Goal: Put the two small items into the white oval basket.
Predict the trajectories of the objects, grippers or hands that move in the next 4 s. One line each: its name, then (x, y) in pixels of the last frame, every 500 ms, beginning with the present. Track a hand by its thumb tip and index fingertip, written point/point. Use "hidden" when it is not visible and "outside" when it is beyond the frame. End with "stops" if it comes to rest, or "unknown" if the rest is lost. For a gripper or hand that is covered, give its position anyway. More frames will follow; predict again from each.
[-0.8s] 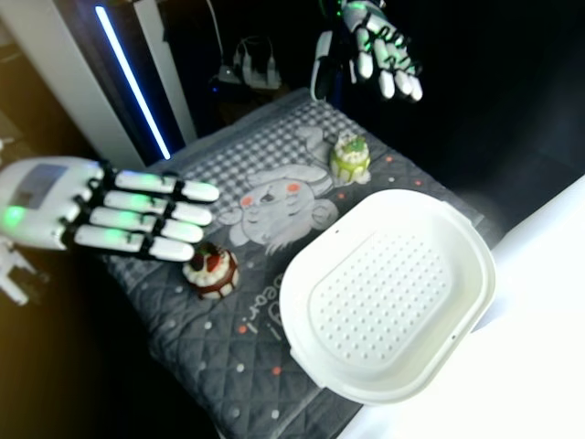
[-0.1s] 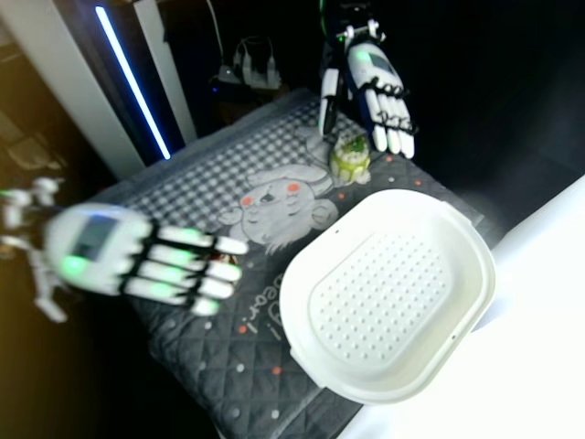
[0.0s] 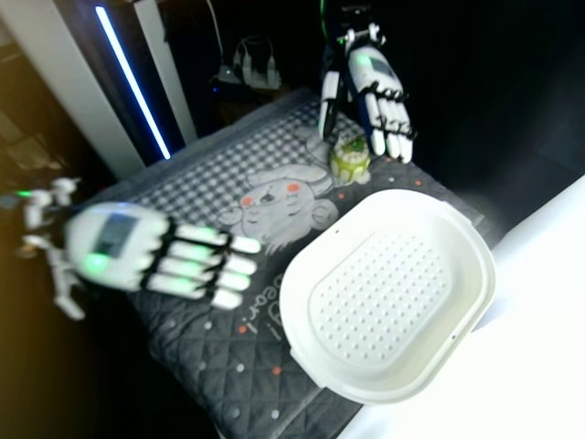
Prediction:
chocolate cake with strawberry: hidden (211, 271) (194, 269) hidden hidden hidden hidden (334, 284) (334, 284)
green cake with cream: (350, 158) (348, 158) (350, 140) (385, 168) (413, 204) (413, 258) stops
left robot hand: (181, 254)/(258, 246) (190, 256)/(257, 262) (177, 253)/(220, 263) (248, 256)/(295, 271) (306, 256)/(365, 275) (306, 240)/(398, 265) (264, 200)/(358, 215) (154, 161)/(259, 128) (59, 174)/(132, 126)
right robot hand: (324, 137)/(379, 154) (326, 152)/(355, 180) (328, 146)/(360, 153) (360, 179)/(407, 184) (382, 209)/(448, 222) (368, 211)/(470, 255) (362, 143)/(481, 155) (336, 68)/(434, 39) (344, 31)/(428, 2)

